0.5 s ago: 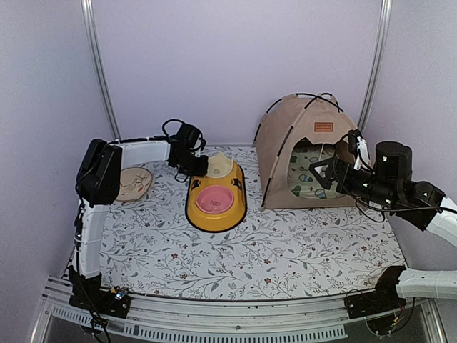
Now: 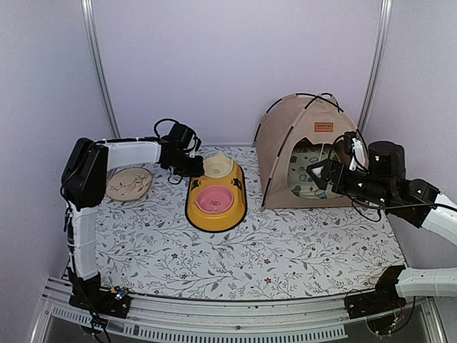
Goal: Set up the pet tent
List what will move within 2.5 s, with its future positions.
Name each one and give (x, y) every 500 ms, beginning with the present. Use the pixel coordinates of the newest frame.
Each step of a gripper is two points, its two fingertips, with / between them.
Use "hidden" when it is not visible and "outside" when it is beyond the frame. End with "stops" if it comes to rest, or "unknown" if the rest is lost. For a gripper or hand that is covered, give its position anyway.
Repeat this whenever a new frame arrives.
robot's left gripper: (198, 173)/(204, 173) (166, 158)/(185, 157) (133, 175)/(157, 170) (114, 190)/(138, 184) (107, 183)/(132, 181) (97, 186)/(123, 183)
robot's right gripper: (308, 168)/(330, 175) (322, 175)/(346, 179) (342, 174)/(366, 180) (346, 175)/(370, 178) stops

